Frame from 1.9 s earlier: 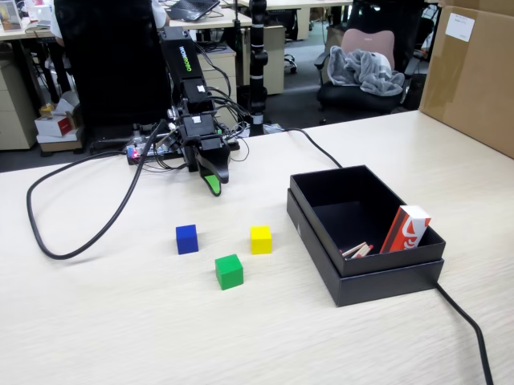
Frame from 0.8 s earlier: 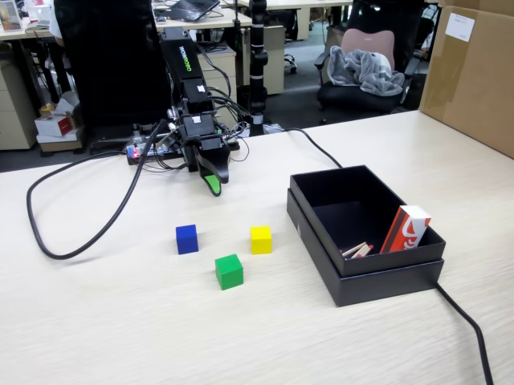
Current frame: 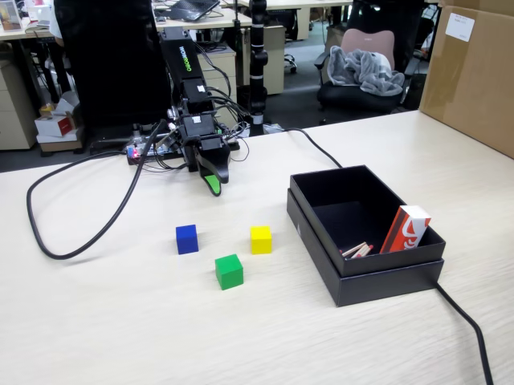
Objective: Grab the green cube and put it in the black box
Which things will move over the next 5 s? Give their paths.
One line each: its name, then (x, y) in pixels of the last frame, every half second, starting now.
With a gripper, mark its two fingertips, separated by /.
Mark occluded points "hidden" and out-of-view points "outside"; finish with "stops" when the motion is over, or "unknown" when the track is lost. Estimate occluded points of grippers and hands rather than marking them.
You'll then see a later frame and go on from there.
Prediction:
black robot gripper: (218, 195)/(225, 182) (218, 195)/(225, 182) (218, 195)/(225, 182) (218, 195)/(225, 182) (218, 195)/(225, 182) (218, 195)/(225, 182) (218, 195)/(227, 182) (219, 192)/(229, 178) (225, 185)/(234, 171) (227, 209)/(236, 209) (225, 241)/(236, 250)

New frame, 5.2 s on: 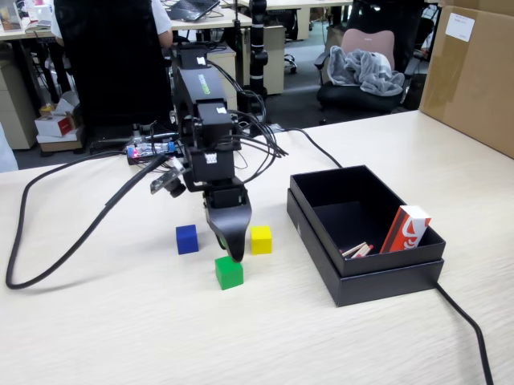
green cube: (229, 272) (229, 271) (233, 251) (261, 187) (298, 193) (336, 199) (337, 217) stops
black robot gripper: (225, 249)/(237, 261) (224, 265)/(235, 279) (231, 252)/(237, 264) (258, 190)/(267, 199) (294, 195)/(304, 202) (330, 201)/(341, 206) (324, 200)/(350, 200) (302, 172)/(330, 155) (249, 164)/(262, 140) (216, 187)/(218, 169) (209, 201)/(209, 180)

